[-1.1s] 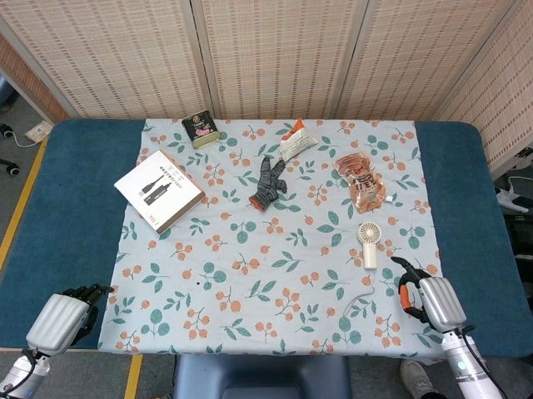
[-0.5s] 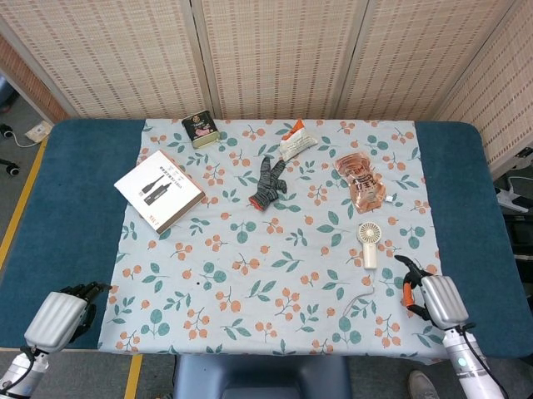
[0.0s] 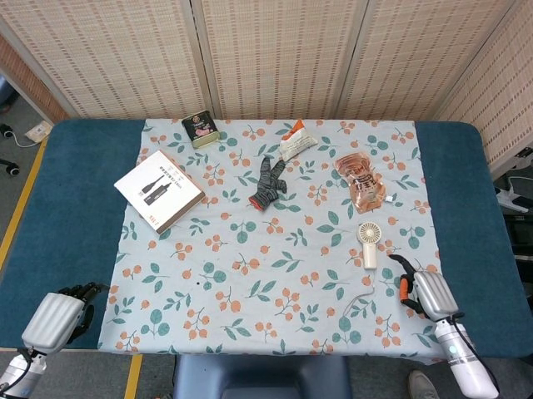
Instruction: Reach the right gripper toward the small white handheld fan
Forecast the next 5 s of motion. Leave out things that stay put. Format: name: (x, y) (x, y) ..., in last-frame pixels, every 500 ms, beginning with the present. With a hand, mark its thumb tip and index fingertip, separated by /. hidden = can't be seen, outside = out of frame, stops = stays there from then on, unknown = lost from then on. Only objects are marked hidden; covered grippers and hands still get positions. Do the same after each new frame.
right robot hand: (404, 280)/(390, 256) (398, 275)/(386, 251) (393, 272)/(380, 249) (390, 270)/(377, 247) (387, 267)/(374, 245) (385, 267)/(373, 245) (385, 267)/(372, 245) (385, 267)/(373, 245) (386, 266)/(374, 243) (399, 268)/(387, 242) (416, 271)/(406, 242)

